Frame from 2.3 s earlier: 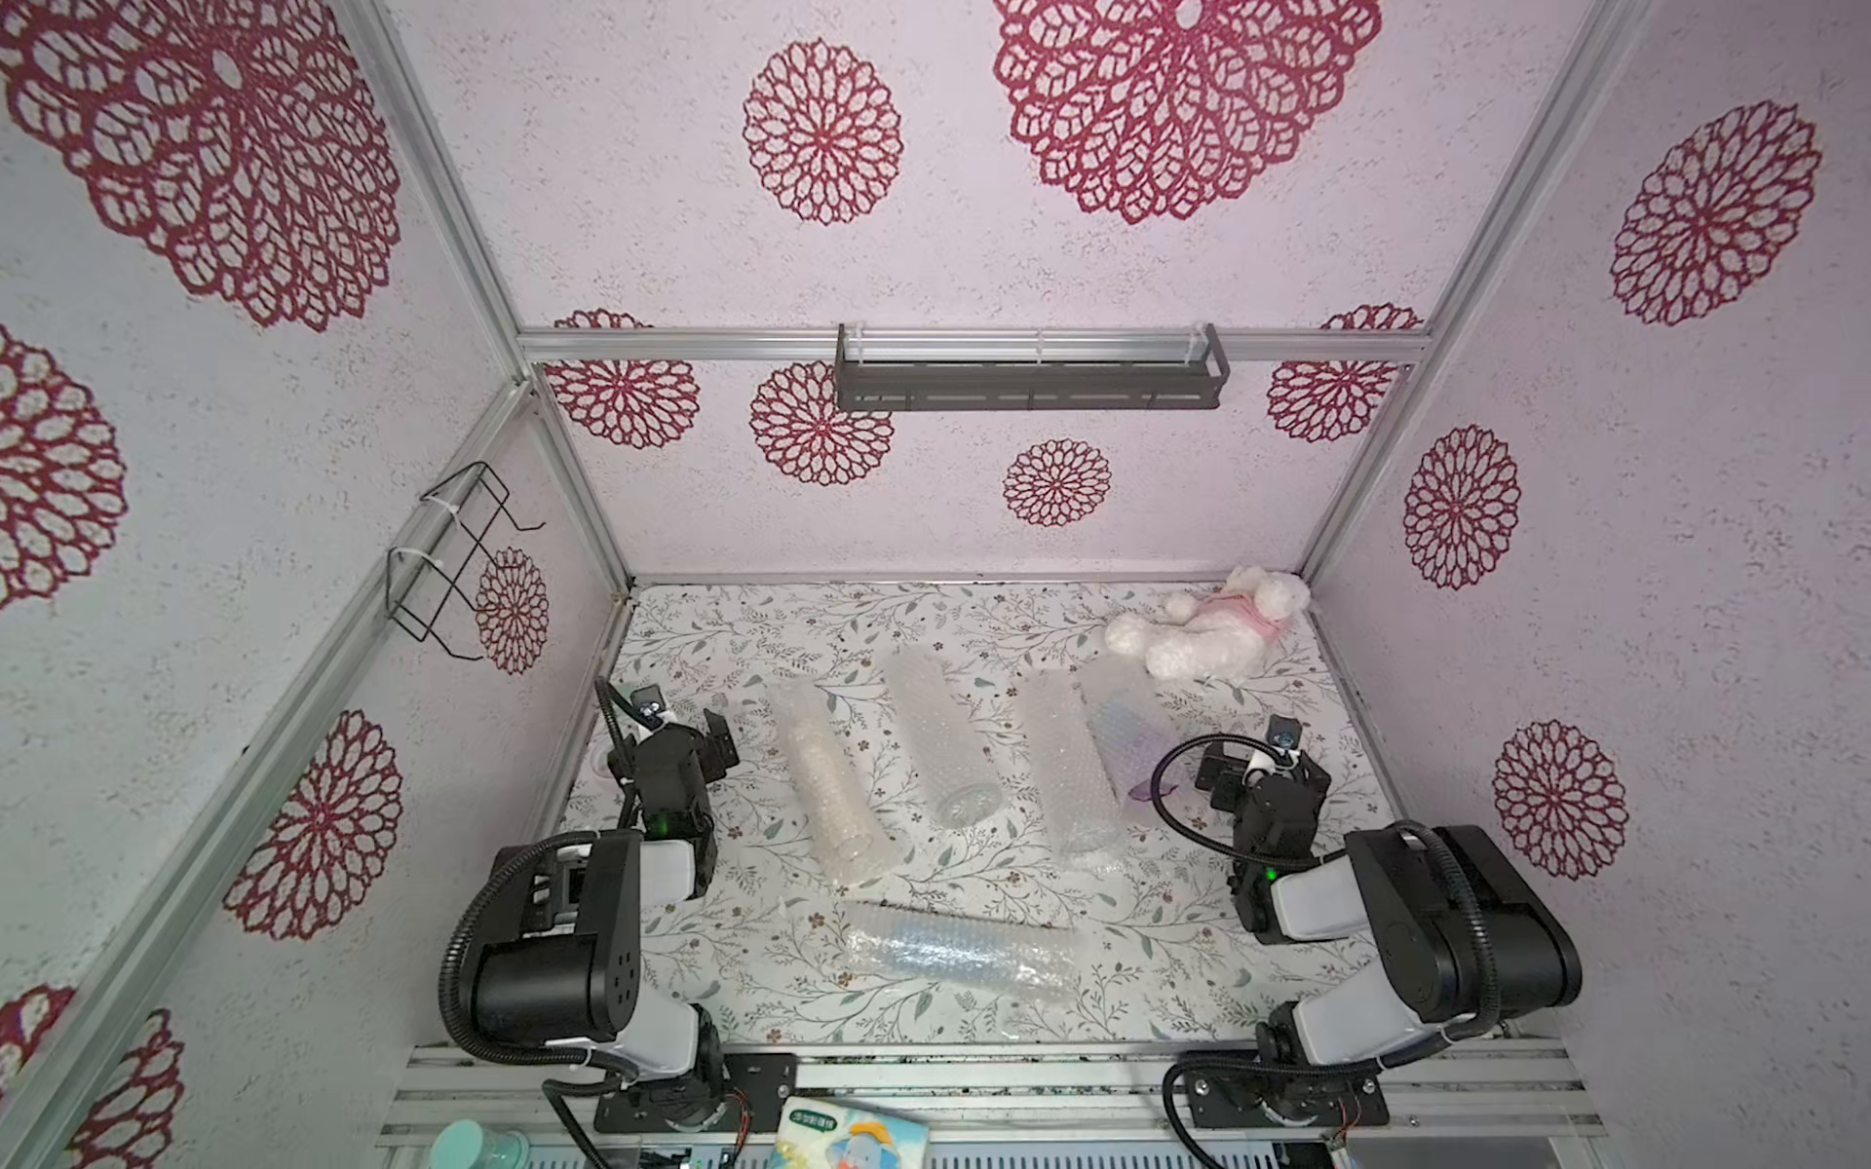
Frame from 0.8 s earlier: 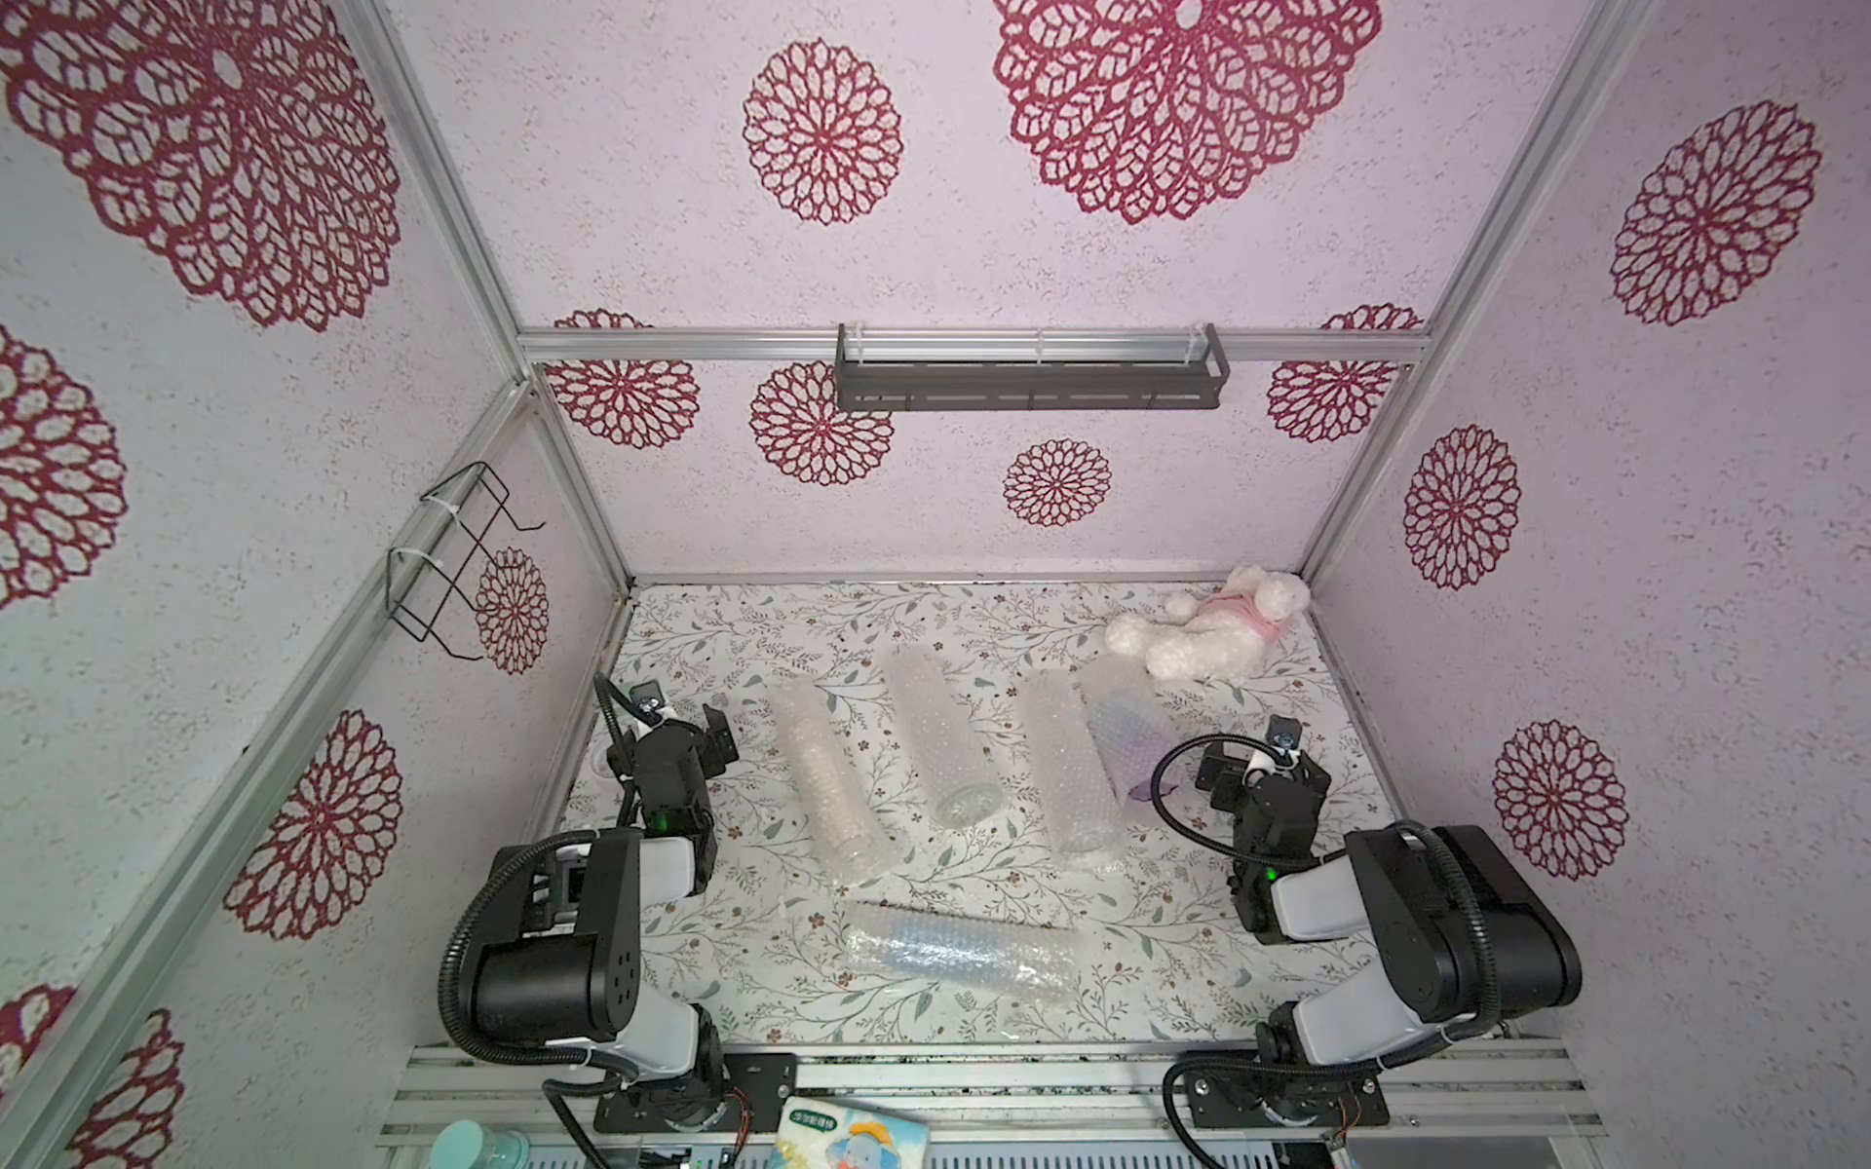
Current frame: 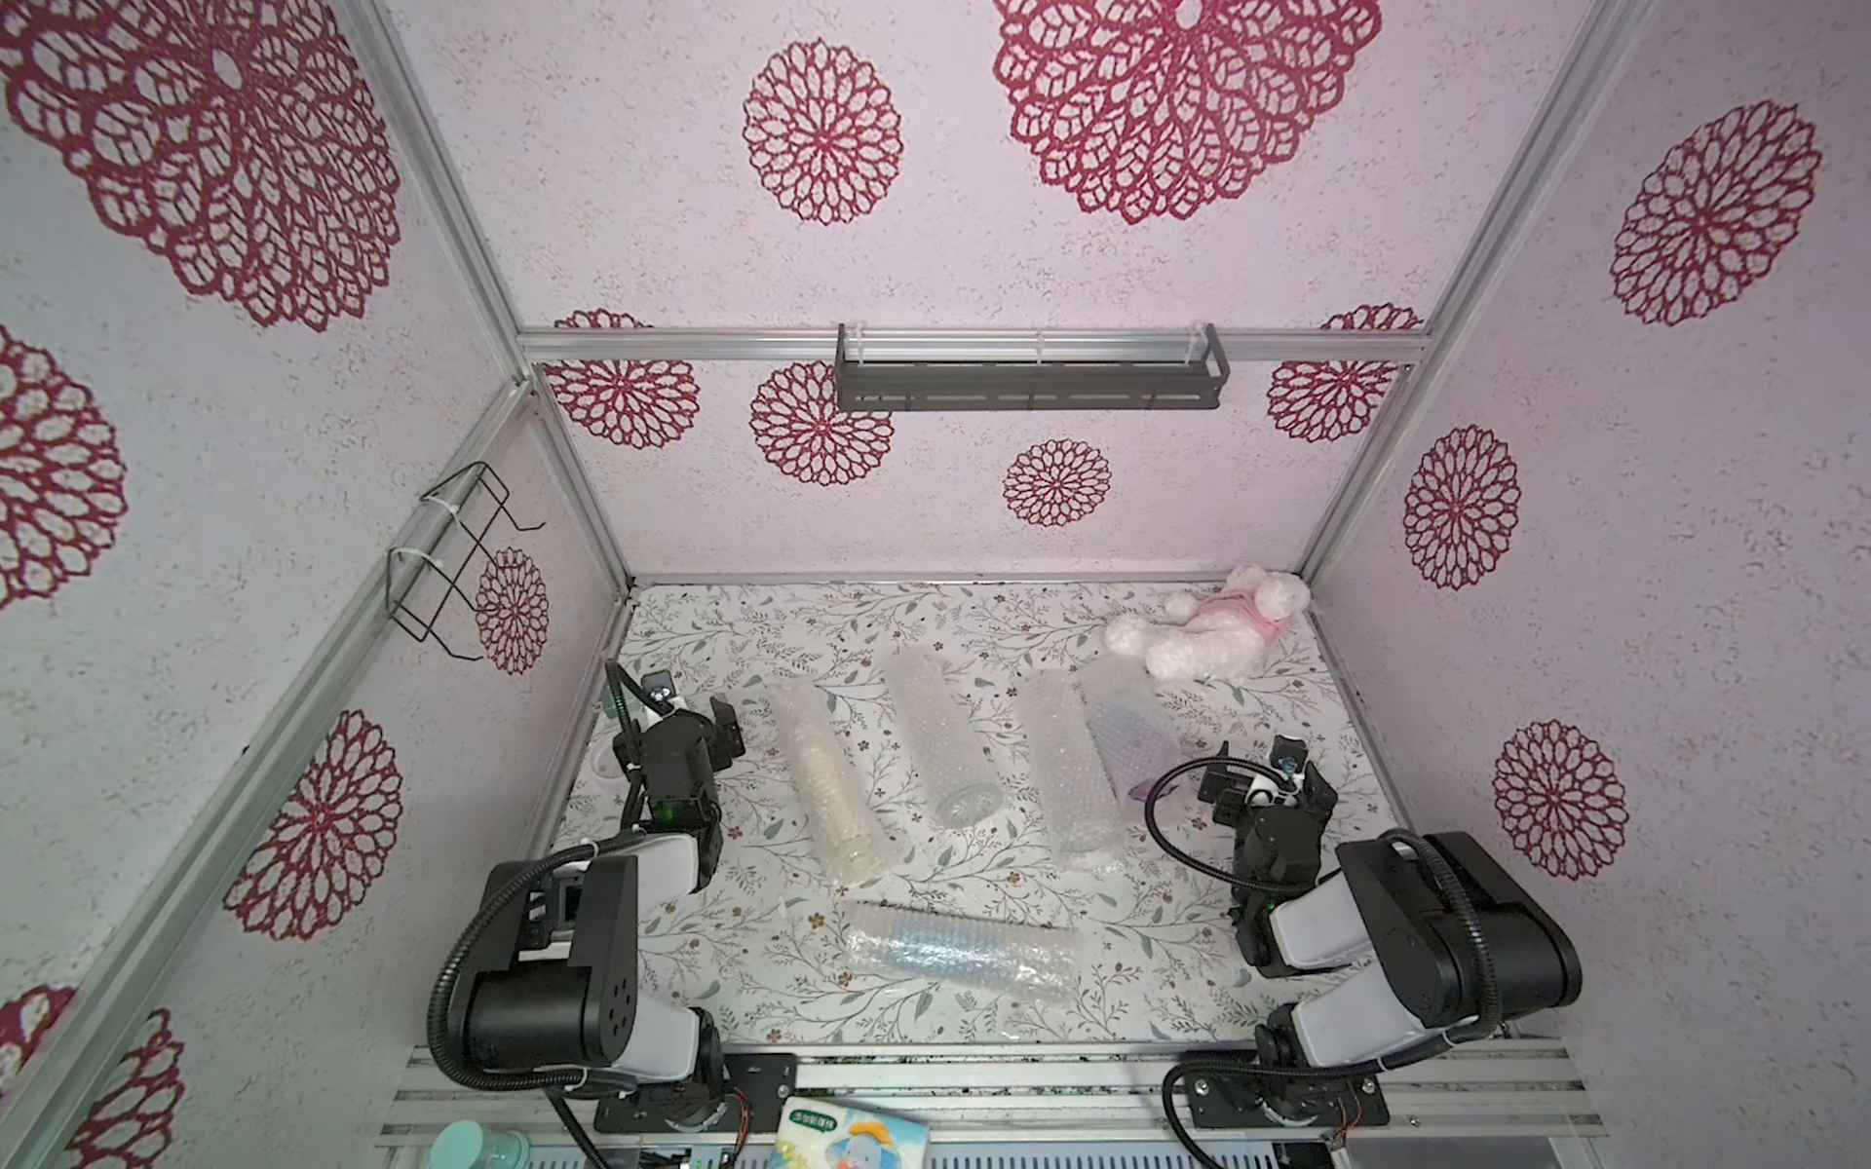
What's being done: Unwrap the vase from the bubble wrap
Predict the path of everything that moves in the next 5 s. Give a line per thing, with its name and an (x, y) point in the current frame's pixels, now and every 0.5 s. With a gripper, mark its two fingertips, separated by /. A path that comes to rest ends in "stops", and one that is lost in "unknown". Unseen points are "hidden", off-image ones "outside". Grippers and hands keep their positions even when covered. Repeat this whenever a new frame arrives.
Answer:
robot's left gripper: (638, 724)/(712, 704) (644, 668)/(721, 647) (672, 670)/(750, 645) (711, 733)/(784, 704) (692, 790)/(745, 737) (694, 789)/(735, 731) (703, 797)/(741, 736) (707, 797)/(752, 739) (725, 767)/(782, 719) stops
robot's right gripper: (1225, 747)/(1305, 765) (1278, 704)/(1361, 741) (1187, 674)/(1264, 691) (1022, 724)/(1090, 706) (891, 788)/(947, 751) (828, 820)/(877, 778) (809, 819)/(848, 775) (814, 826)/(860, 777) (822, 831)/(858, 806) (816, 820)/(852, 809) (798, 779)/(846, 756)

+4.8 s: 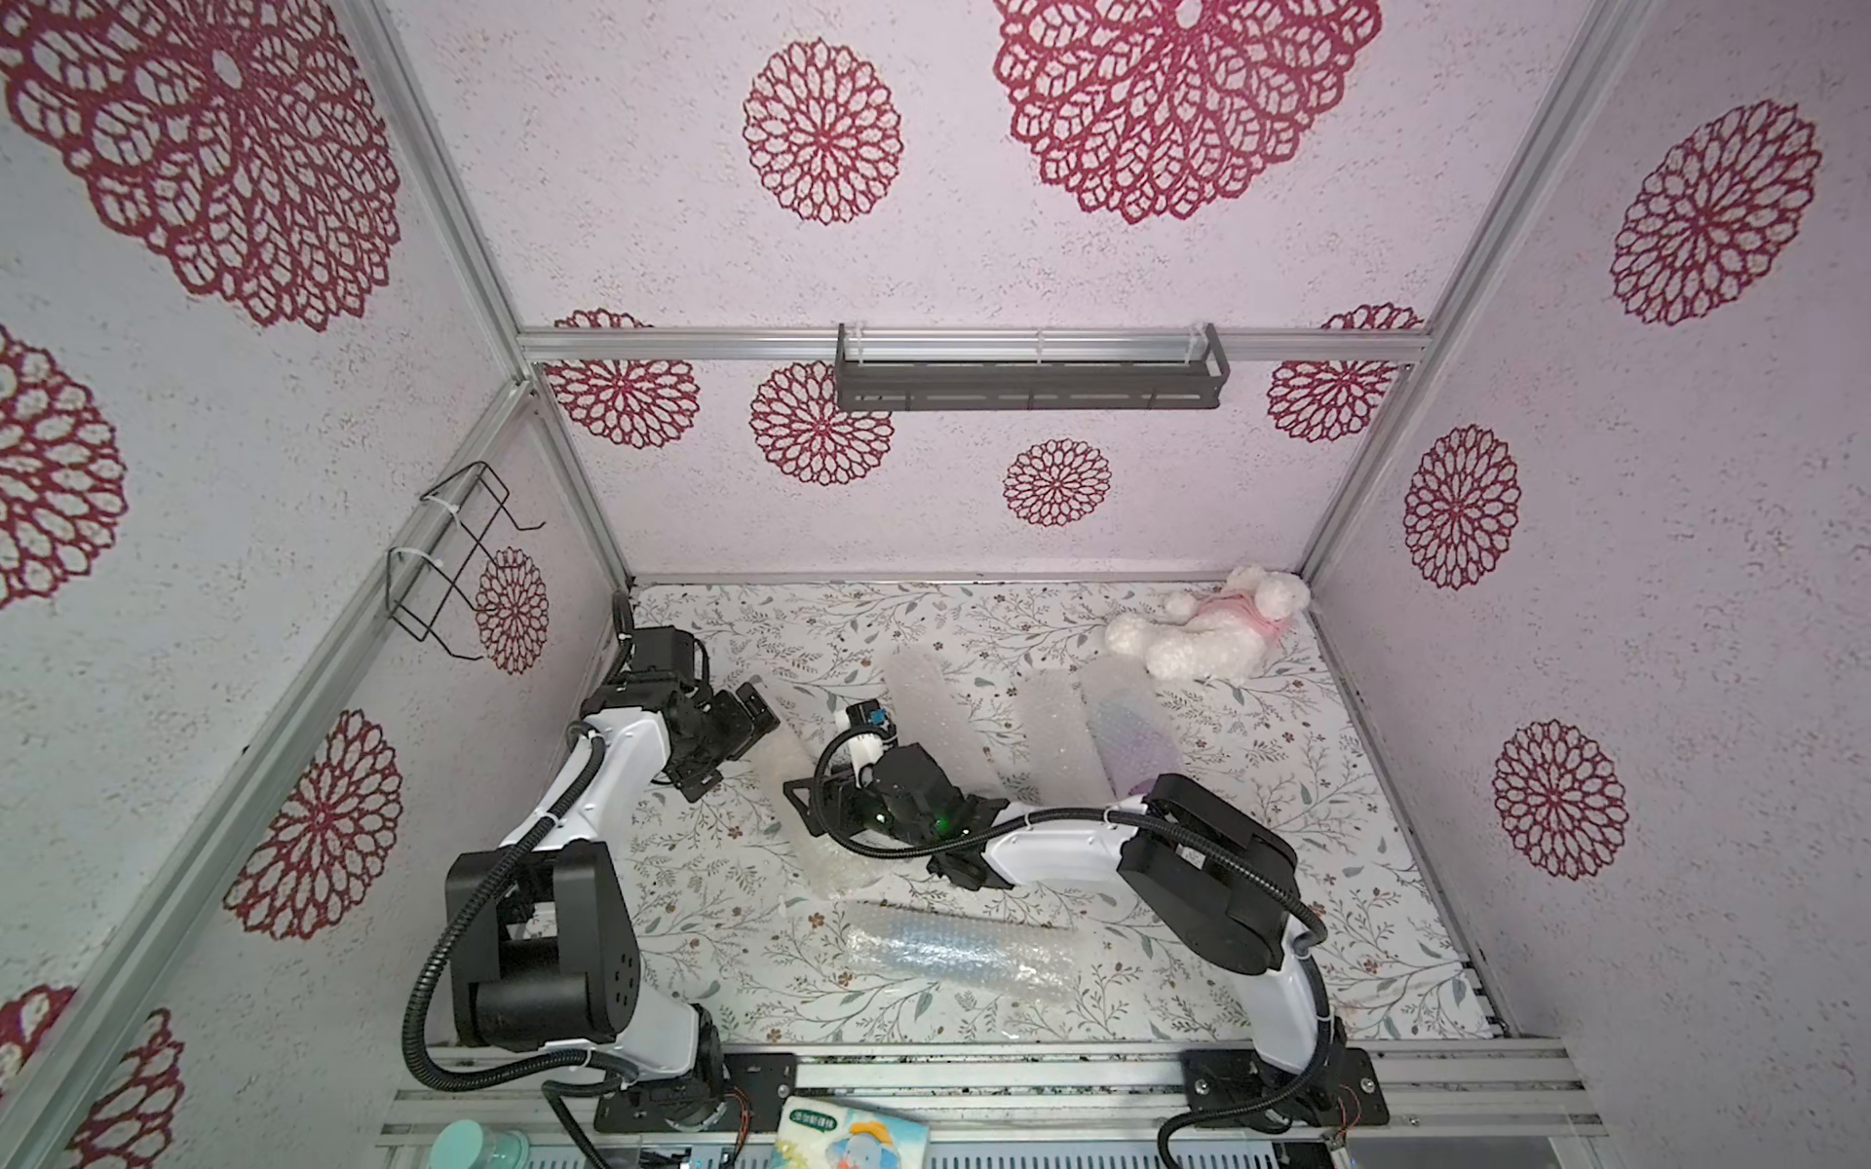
robot's right gripper: (785, 787)/(830, 771) (817, 789)/(858, 756) (791, 860)/(817, 813) (802, 844)/(821, 805) (798, 811)/(799, 808) (816, 799)/(817, 797) (849, 753)/(851, 751) (829, 769)/(864, 740) (830, 793)/(866, 756) (827, 819)/(862, 779) (796, 857)/(840, 815)

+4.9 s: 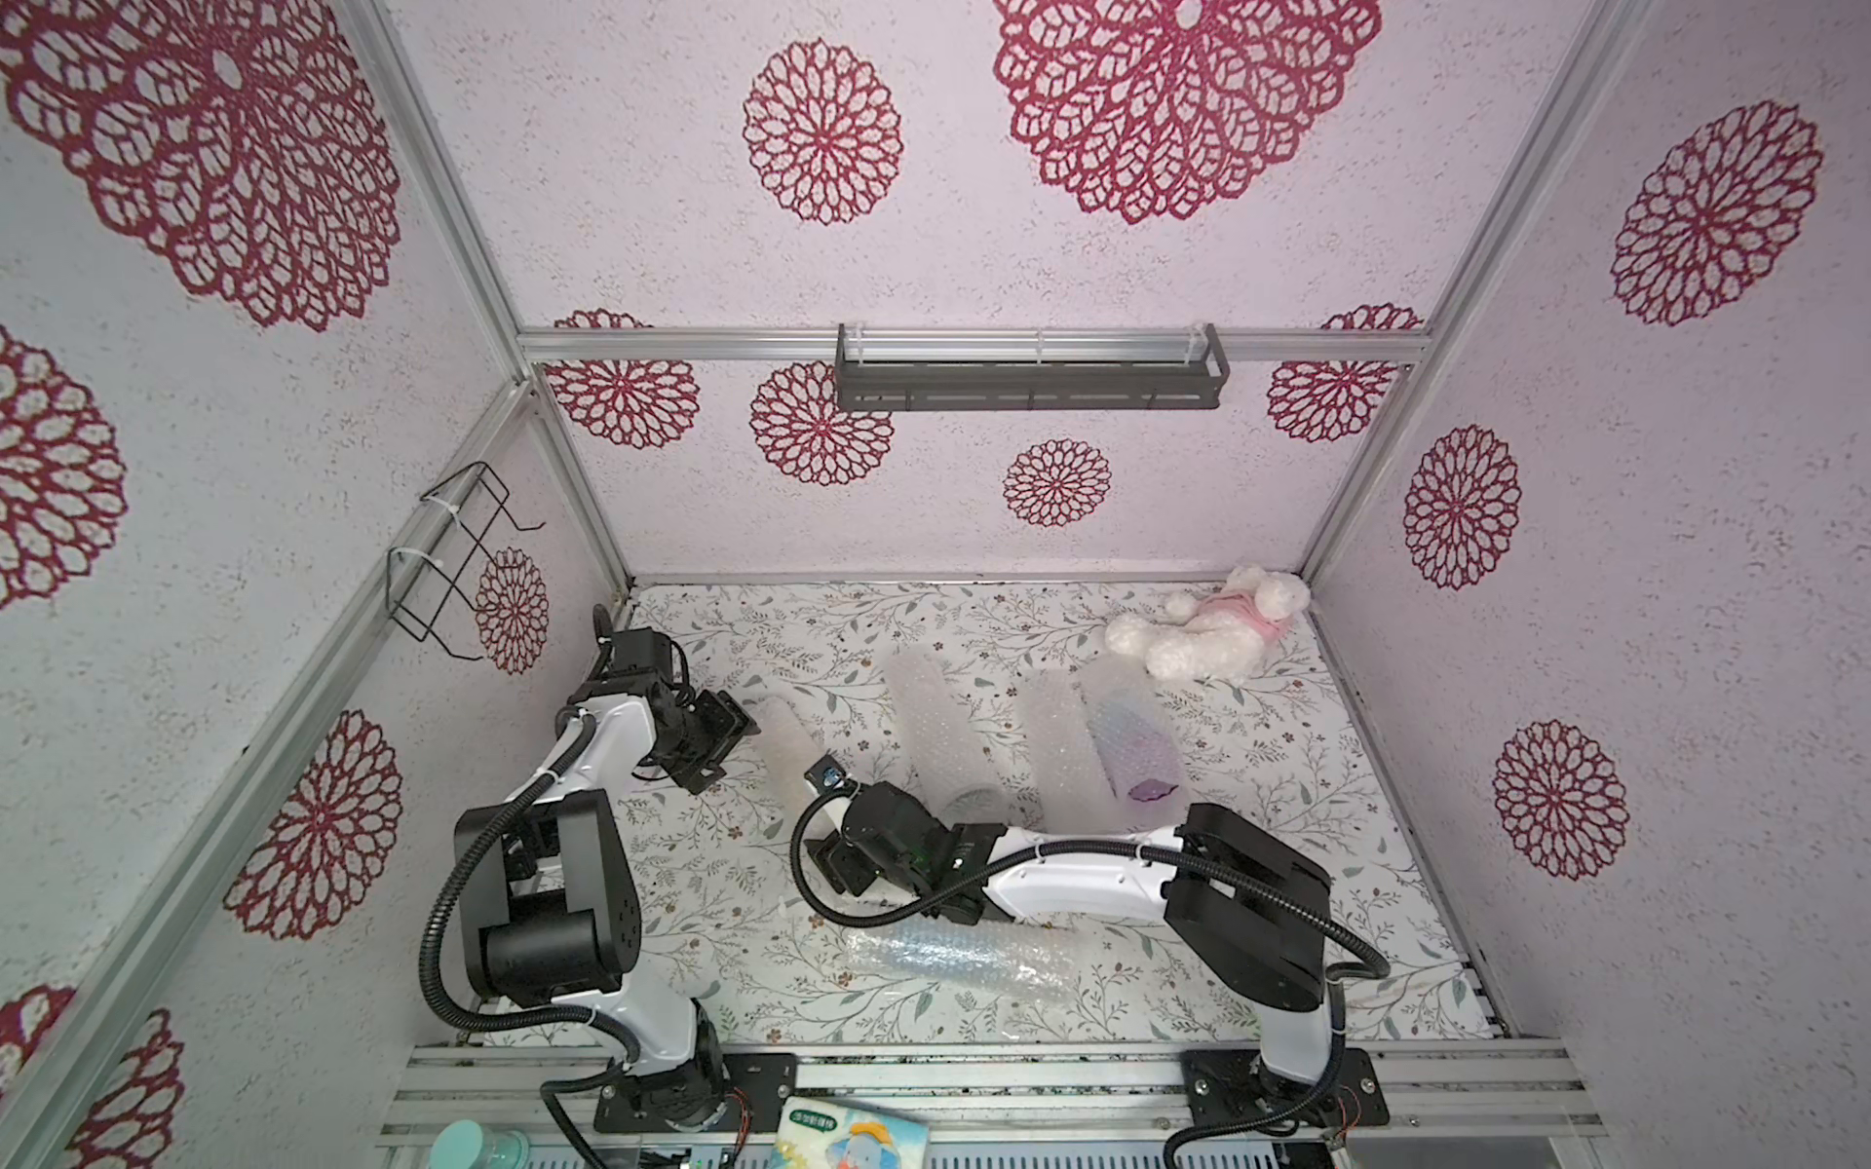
robot's left gripper: (725, 771)/(758, 729) (720, 767)/(756, 723) (721, 767)/(758, 724) (748, 762)/(787, 721) (757, 793)/(792, 753) (770, 785)/(796, 751) (769, 789)/(793, 756) (757, 788)/(779, 756) (773, 778)/(777, 772) (764, 747)/(765, 746) (752, 742)/(758, 734)
robot's right gripper: (807, 844)/(849, 804) (792, 846)/(837, 810) (824, 821)/(853, 802) (841, 820)/(867, 804) stops

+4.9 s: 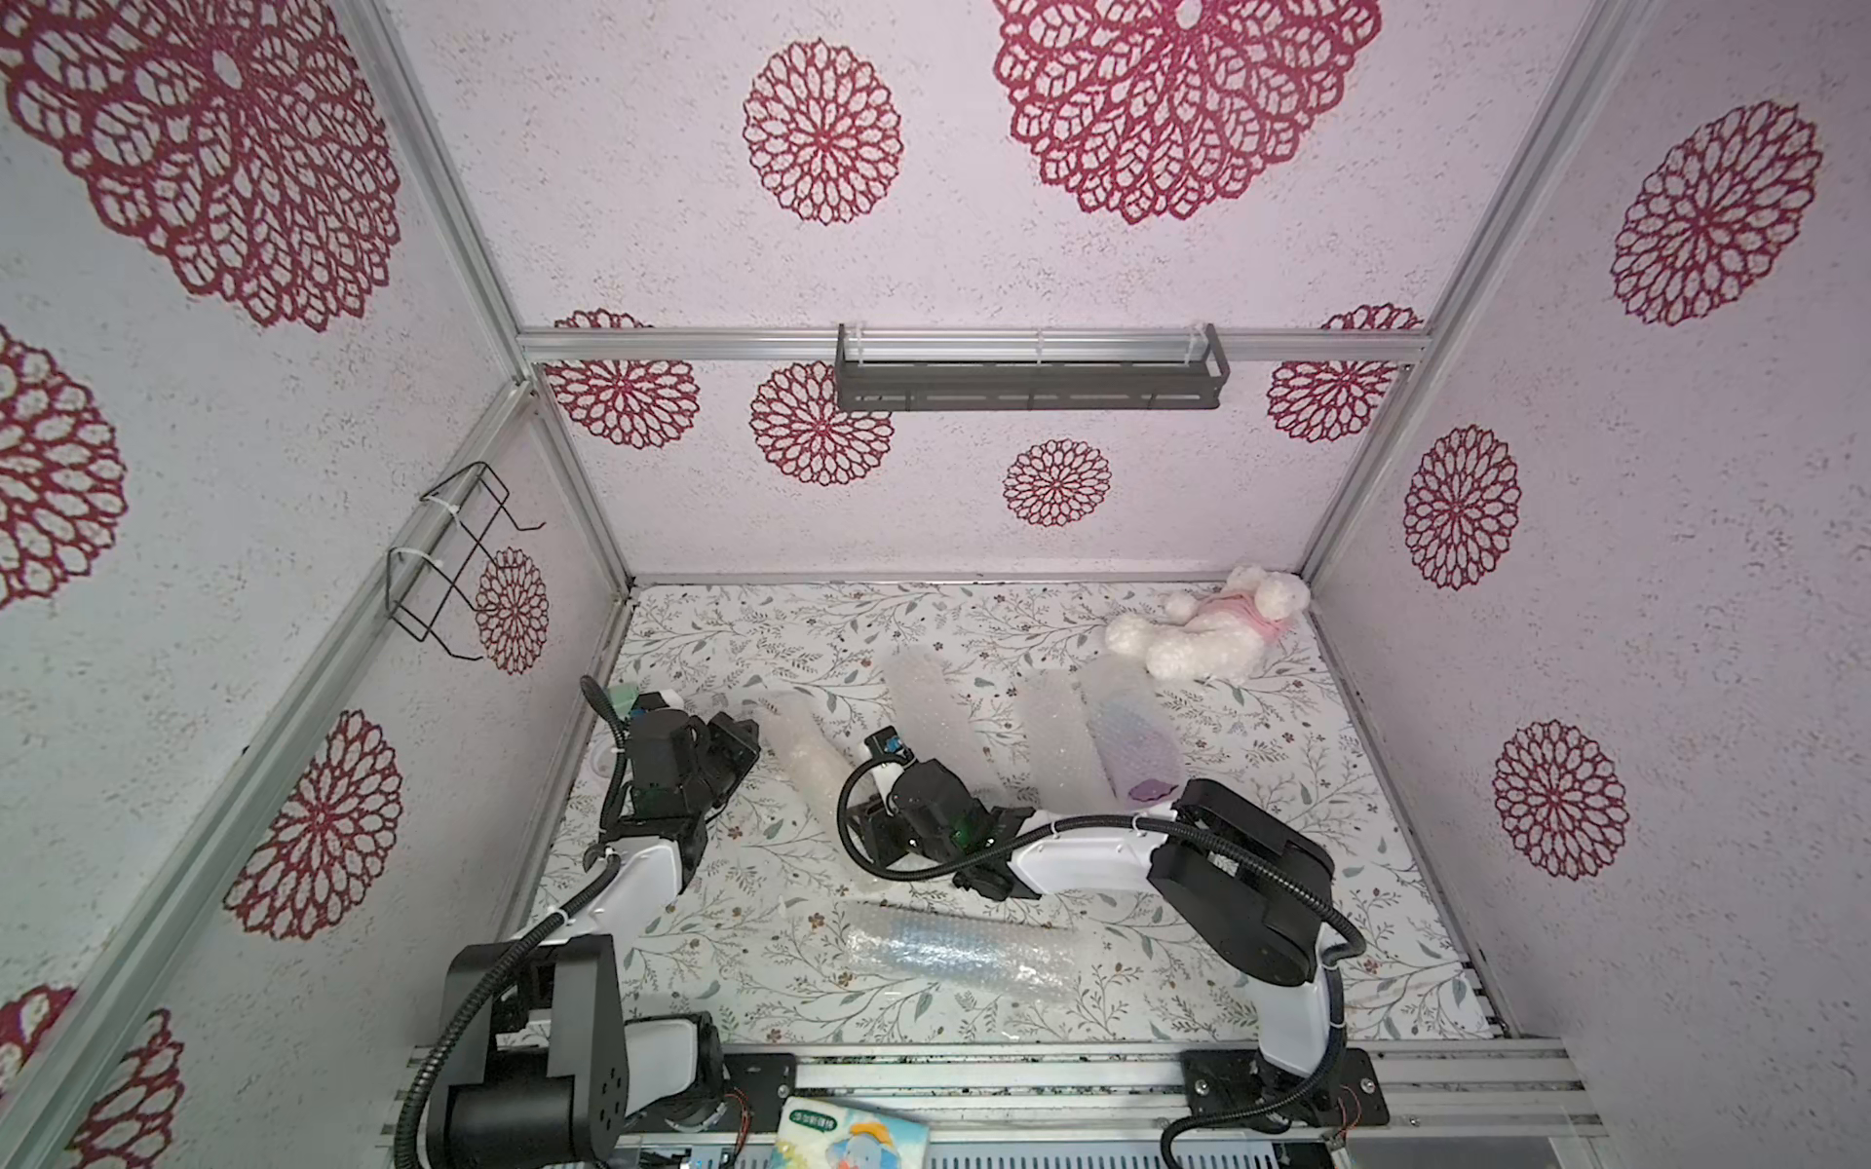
robot's left gripper: (755, 728)/(756, 726) (755, 812)/(776, 774) (762, 793)/(770, 768) (768, 776)/(773, 759) (769, 757)/(769, 756) (760, 728)/(760, 726) (771, 707)/(771, 706) (794, 672)/(796, 670) (794, 673)/(816, 646) (749, 701)/(797, 650) (779, 781)/(828, 735)
robot's right gripper: (848, 812)/(872, 799) (848, 813)/(872, 799) (847, 813)/(872, 799) (846, 812)/(871, 798) (846, 813)/(871, 799) (840, 810)/(865, 795) (839, 812)/(866, 795) (856, 794)/(897, 770) (863, 778)/(902, 750) (874, 777)/(910, 748) (898, 783)/(933, 754)

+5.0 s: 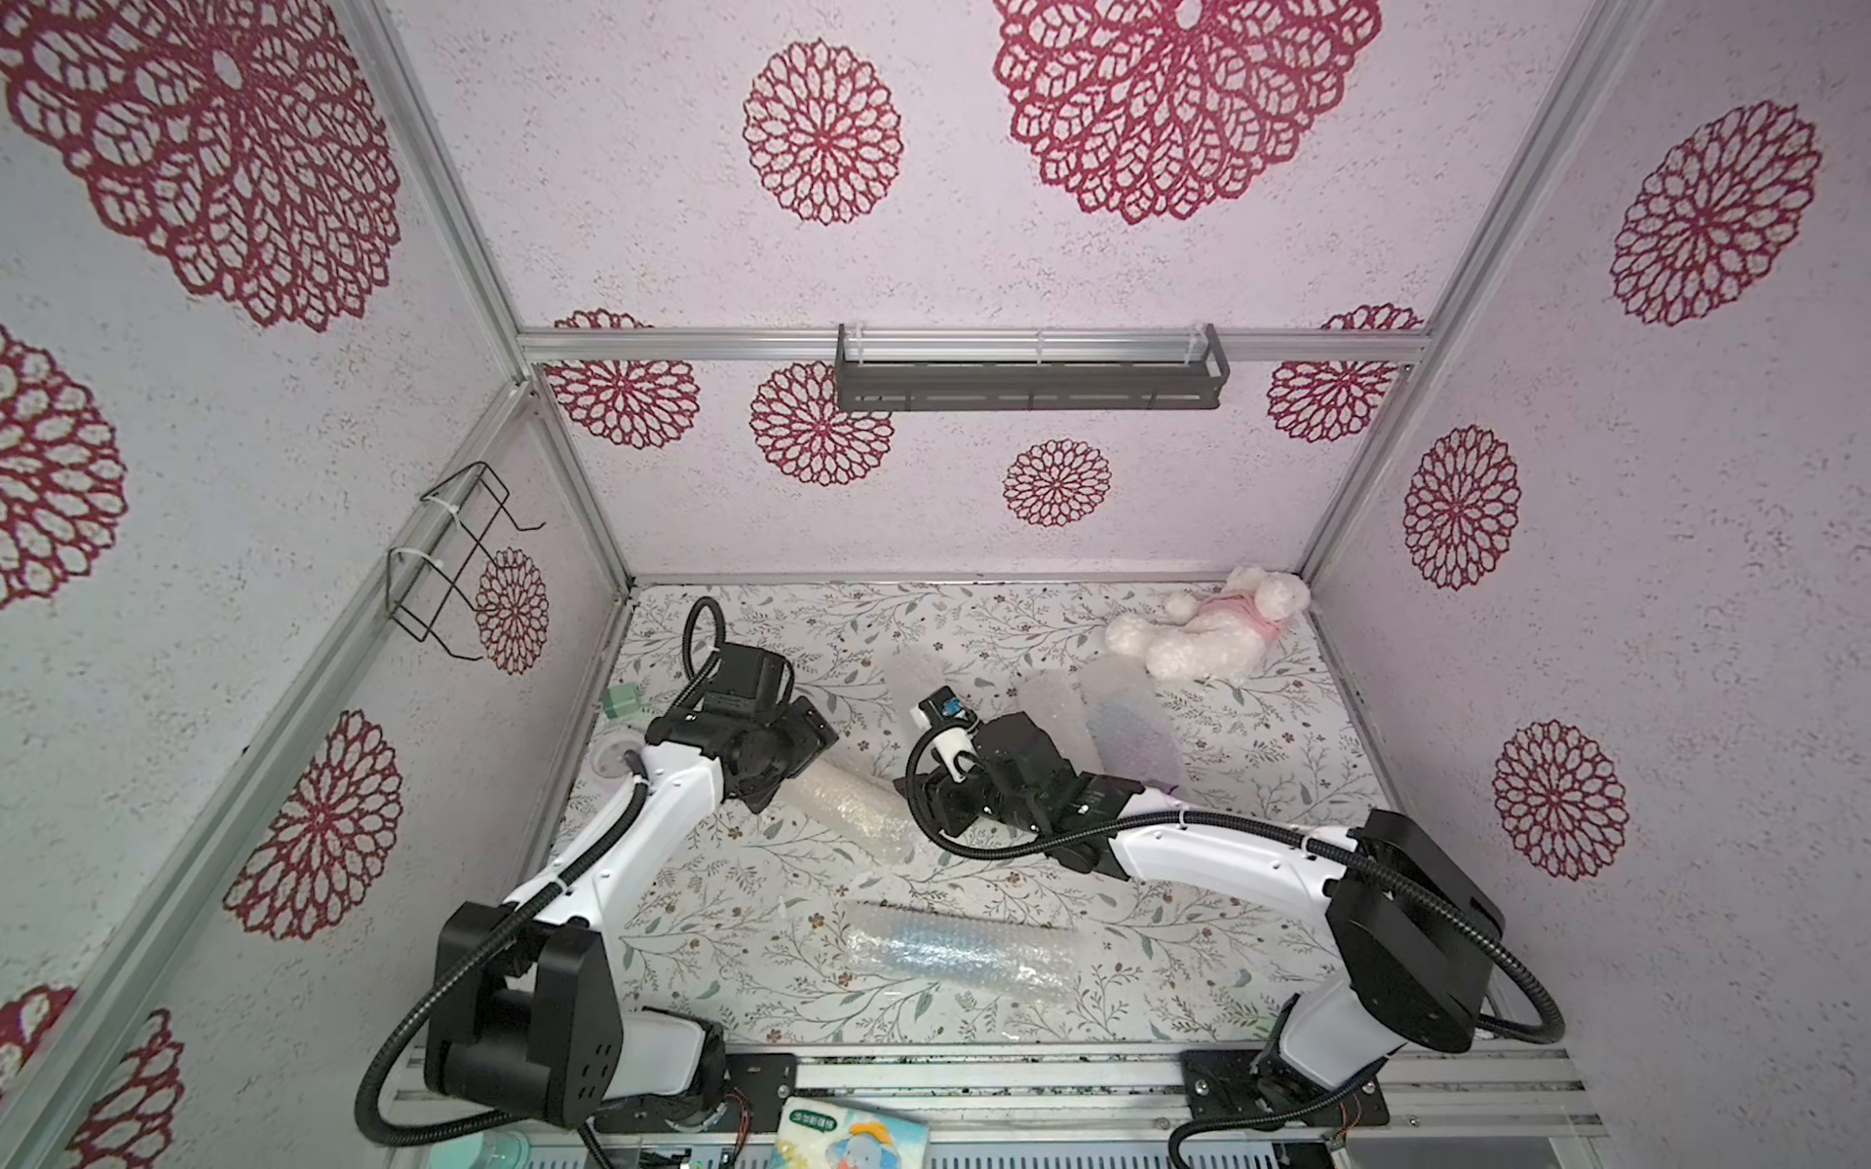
cream ribbed vase: (839, 795) (841, 797) (842, 798) (842, 803) (833, 811) (817, 825) (806, 822) (790, 842) (781, 859) (777, 874) (762, 908)
clear bubble wrap sheet: (833, 792) (838, 794) (839, 795) (839, 797) (833, 798) (820, 799) (814, 793) (809, 801) (804, 811) (800, 822) (787, 836)
robot's left gripper: (779, 781)/(828, 735) (798, 806)/(846, 763) (790, 793)/(835, 763) (767, 793)/(816, 772) (768, 813)/(813, 785) (756, 865)/(796, 827) (730, 843)/(769, 789) (703, 815)/(744, 760) (714, 824)/(756, 772) (758, 829)/(801, 785) (751, 870)/(793, 823)
robot's right gripper: (898, 783)/(933, 754) (917, 795)/(953, 767) (917, 801)/(954, 772) (917, 807)/(954, 777) (889, 807)/(922, 773) (861, 802)/(893, 769) (837, 829)/(866, 797) (789, 877)/(816, 840) (773, 951)/(797, 906) (843, 856)/(874, 818) (869, 803)/(900, 774)

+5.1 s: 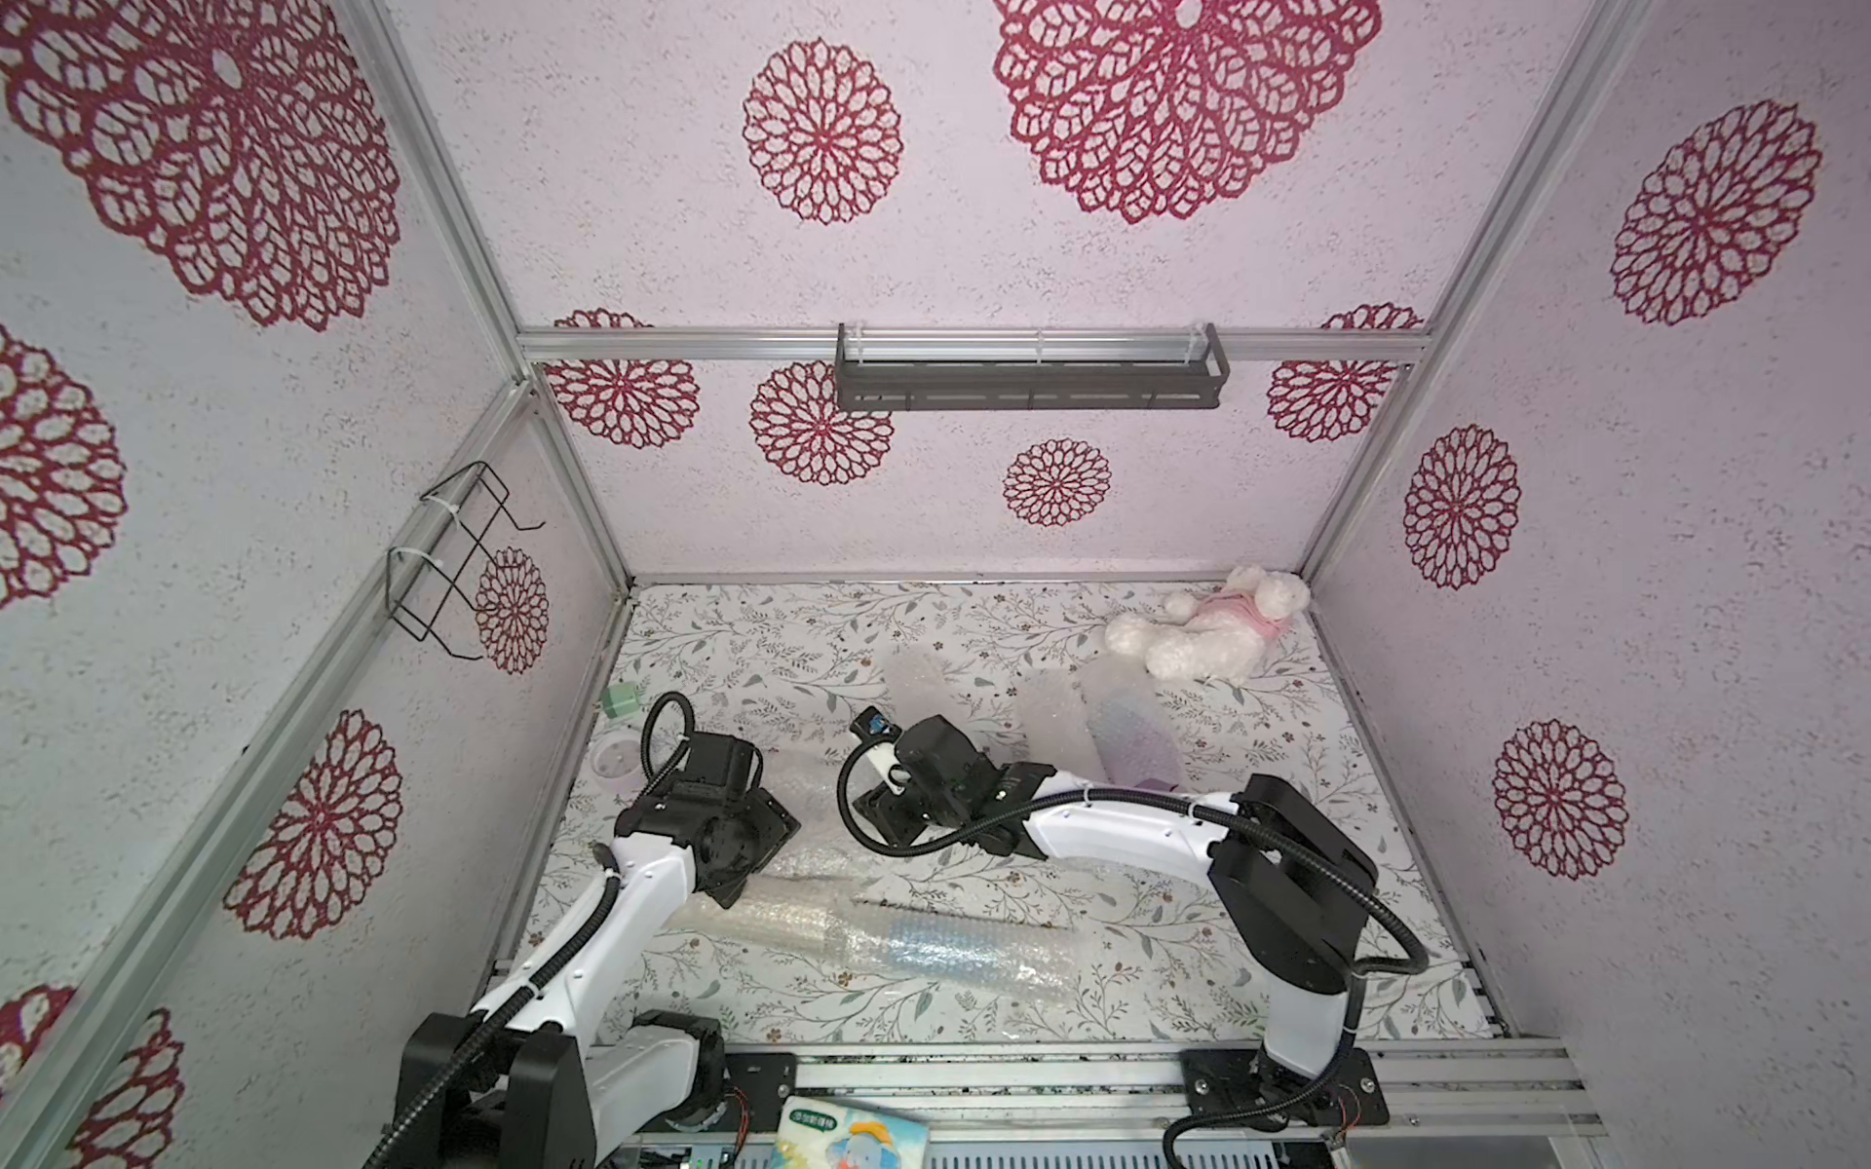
cream ribbed vase: (757, 918) (757, 918) (757, 918) (757, 917) (758, 914) (760, 911) (760, 910) (764, 891) (771, 869) (779, 850) (781, 833)
clear bubble wrap sheet: (784, 839) (778, 839) (778, 838) (778, 833) (778, 832) (781, 827) (781, 827) (777, 813) (773, 793) (770, 776) (769, 766)
robot's left gripper: (746, 878)/(788, 829) (740, 883)/(782, 833) (732, 881)/(773, 829) (734, 880)/(776, 830) (734, 876)/(776, 826) (737, 870)/(778, 820) (740, 868)/(781, 819) (741, 868)/(782, 819) (743, 830)/(783, 782) (747, 851)/(786, 801) (747, 861)/(784, 808)
robot's right gripper: (858, 804)/(888, 774) (826, 797)/(849, 763) (820, 796)/(840, 764) (821, 770)/(843, 737) (828, 784)/(848, 753) (853, 799)/(873, 768) (855, 793)/(867, 777) (843, 762)/(845, 760) (851, 703)/(853, 702) (856, 674)/(858, 673) (855, 667)/(856, 666)

